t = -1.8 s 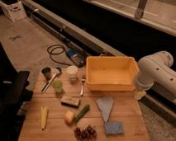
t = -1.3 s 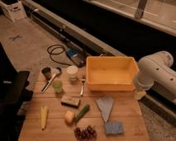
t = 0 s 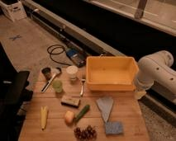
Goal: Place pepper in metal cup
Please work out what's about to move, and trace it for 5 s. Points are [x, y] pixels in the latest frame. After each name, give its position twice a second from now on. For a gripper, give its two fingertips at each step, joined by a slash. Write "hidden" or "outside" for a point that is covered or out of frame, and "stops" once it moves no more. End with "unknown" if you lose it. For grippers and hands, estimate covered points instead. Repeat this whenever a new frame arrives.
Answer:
green pepper: [82, 113] [82, 113] [82, 113] [82, 113] [82, 113] [82, 113] [82, 113] [82, 113] [82, 113] [82, 113] [83, 107]
robot's right gripper: [136, 100]/[132, 83] [126, 96]/[119, 80] [108, 99]/[99, 84] [108, 99]/[98, 84] [94, 101]/[83, 88] [89, 108]/[78, 96] [90, 110]/[79, 98] [90, 113]/[80, 101] [90, 116]/[79, 104] [88, 115]/[80, 107] [85, 111]/[84, 110]

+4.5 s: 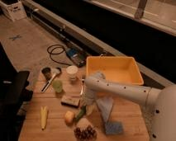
green pepper: [82, 113] [83, 107] [84, 100] [83, 94] [80, 86] [77, 82] [66, 77] [52, 68] [48, 63] [49, 62] [50, 61]
orange-red peach: [70, 117] [68, 116] [66, 115] [64, 115] [64, 115] [64, 115] [64, 114] [62, 113] stops
robot's right gripper: [88, 115]/[80, 107] [85, 111]/[84, 110] [88, 107]/[87, 106] [88, 89]/[87, 88] [84, 81]/[84, 80] [84, 80]/[83, 79] [71, 75]/[71, 74] [57, 65]/[56, 64] [54, 60]/[53, 59] [55, 60]/[55, 59] [57, 59]/[56, 58]

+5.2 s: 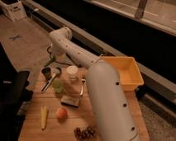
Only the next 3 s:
green pepper: [50, 61] [44, 63] [43, 67] [42, 70] [42, 71] [42, 68] [39, 71]
robot's right gripper: [56, 59]/[55, 58] [49, 60]/[49, 60] [47, 66]/[47, 65] [50, 73]/[44, 66] [52, 75]/[43, 64] [52, 74]/[43, 64] [59, 69]/[50, 58]

